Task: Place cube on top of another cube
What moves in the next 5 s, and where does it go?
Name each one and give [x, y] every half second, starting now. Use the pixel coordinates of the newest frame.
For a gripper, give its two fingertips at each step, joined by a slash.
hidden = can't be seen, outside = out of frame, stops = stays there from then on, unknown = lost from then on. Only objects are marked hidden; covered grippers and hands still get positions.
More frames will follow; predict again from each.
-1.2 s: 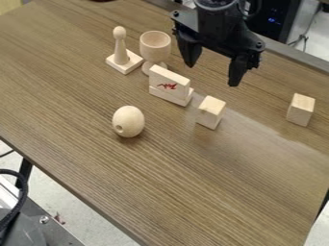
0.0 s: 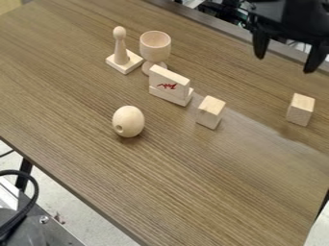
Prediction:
wooden cube: [301, 109] [301, 109] [301, 109] [301, 109] [301, 109] [299, 110] [288, 112] [257, 108] [220, 96] [210, 100] [209, 97]
black robot gripper: [260, 58]/[307, 72] [268, 81]/[312, 95] [273, 94]/[315, 108] [277, 96]/[318, 111] [280, 99]/[320, 115] [280, 107]/[313, 121] [271, 117]/[297, 129] [240, 112]/[268, 126] [203, 101]/[231, 115] [194, 104]/[221, 118] [193, 102]/[220, 114]

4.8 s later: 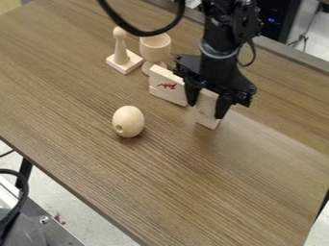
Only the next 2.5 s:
wooden cube: [208, 101] [211, 92] [212, 92] [211, 97] [207, 99] [210, 96]
black robot gripper: [192, 105]/[218, 119] [195, 98]/[222, 109] [196, 98]/[223, 109] [194, 102]/[222, 114] [183, 107]/[221, 124] [185, 96]/[224, 112]

